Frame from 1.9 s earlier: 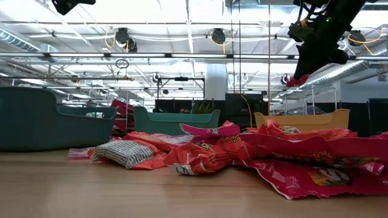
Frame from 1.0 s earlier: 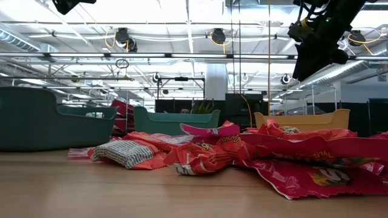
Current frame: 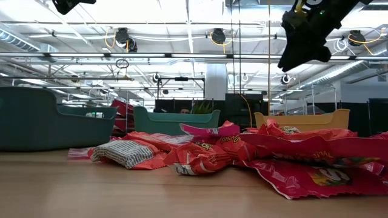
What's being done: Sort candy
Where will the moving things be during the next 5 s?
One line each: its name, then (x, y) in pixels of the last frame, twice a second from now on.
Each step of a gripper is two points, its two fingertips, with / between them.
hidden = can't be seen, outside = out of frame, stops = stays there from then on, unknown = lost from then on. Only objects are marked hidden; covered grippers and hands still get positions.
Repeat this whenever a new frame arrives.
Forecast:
shiny pink-red candy packet: hidden hidden hidden hidden hidden hidden hidden (257, 111) (228, 95) (200, 78) hidden
robot's right gripper: (279, 68)/(282, 71) (273, 58)/(275, 61) (263, 58)/(270, 65) (251, 69)/(256, 79) (253, 112)/(257, 116) (252, 143)/(258, 144) (259, 150)/(260, 149) (250, 94)/(250, 94) (207, 51)/(207, 51) (185, 76)/(187, 77) (181, 75)/(186, 77)

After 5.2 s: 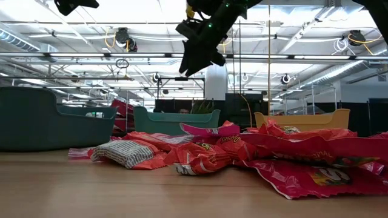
robot's left gripper: (99, 6)/outside (99, 6)/outside (102, 12)/(100, 5) (121, 14)/(120, 7) (168, 10)/(170, 4) (187, 17)/(191, 11) (187, 30)/(198, 16) (202, 44)/(212, 34) (215, 115)/(226, 113) (217, 138)/(226, 139) (224, 107)/(225, 107)
robot's right gripper: (180, 72)/(186, 76) (195, 64)/(200, 68) (205, 45)/(207, 50) (264, 48)/(266, 59) (322, 48)/(318, 60) (341, 48)/(335, 59) (338, 47)/(332, 58) (337, 47)/(332, 58) (336, 44)/(331, 55) (336, 43)/(330, 55) (332, 43)/(327, 54)

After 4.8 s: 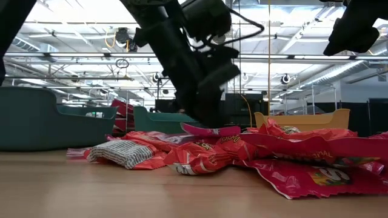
orange candy packet: hidden (201, 74) (101, 140) stops
robot's left gripper: (222, 135)/(222, 135) (202, 65)/(203, 64) (103, 48)/(103, 48) (93, 38)/(93, 38) (94, 38)/(95, 38) (103, 35)/(105, 35) (110, 33)/(117, 29) (117, 34)/(129, 27) (134, 61)/(138, 53) (126, 115)/(123, 116) (110, 148)/(104, 155)
robot's right gripper: (332, 43)/(327, 54) (332, 43)/(327, 54) (327, 43)/(323, 54) (326, 43)/(322, 54) (326, 43)/(322, 54) (326, 43)/(322, 54) (324, 39)/(320, 50) (323, 36)/(319, 48) stops

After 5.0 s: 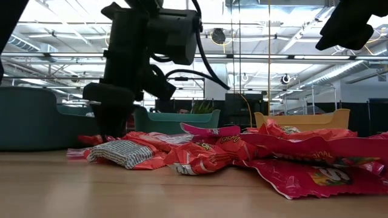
orange candy packet: (98, 141) (109, 128) (115, 82) (94, 63) (78, 101) hidden hidden hidden hidden hidden hidden
robot's left gripper: (110, 148)/(104, 155) (119, 128)/(119, 129) (137, 60)/(137, 60) (98, 61)/(98, 61) (80, 92)/(82, 90) (78, 92)/(83, 90) (83, 90)/(88, 87) (86, 88)/(91, 84) (87, 88)/(89, 84) (106, 71)/(106, 65) (118, 46)/(118, 39)
robot's right gripper: (323, 36)/(319, 48) (323, 36)/(319, 48) (323, 35)/(319, 47) (323, 35)/(319, 47) (323, 35)/(319, 47) (323, 35)/(319, 47) (326, 36)/(320, 47) (311, 15)/(306, 29) outside/(287, 3) (297, 24)/(299, 38) (336, 74)/(338, 81)

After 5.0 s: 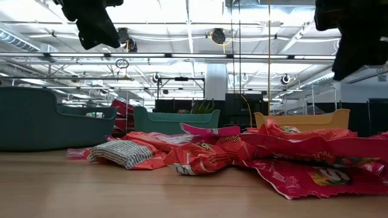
crimson candy packet: (377, 139) (377, 139) (376, 138) (379, 126) (350, 107) (291, 112) (232, 117) (196, 119) hidden hidden hidden
robot's right gripper: (336, 74)/(338, 81) outside/(370, 133) outside/(378, 167) (387, 131)/(386, 131) (352, 91)/(352, 92) (237, 44)/(237, 45) (183, 85)/(185, 86) (179, 88)/(186, 91) (180, 86)/(188, 90) (198, 30)/(202, 39) (242, 14)/(243, 28)

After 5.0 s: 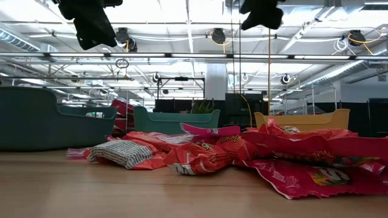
robot's left gripper: (115, 45)/(114, 37) (115, 45)/(114, 37) (115, 45)/(114, 37) (119, 45)/(119, 38) (120, 45)/(119, 34) (121, 48)/(122, 34) (150, 32)/(146, 18) (164, 83)/(155, 77) (155, 122)/(141, 121) (153, 146)/(141, 150) (145, 138)/(145, 138)
robot's right gripper: (242, 14)/(243, 28) (276, 45)/(271, 56) (269, 62)/(264, 71) (268, 61)/(264, 71) stops

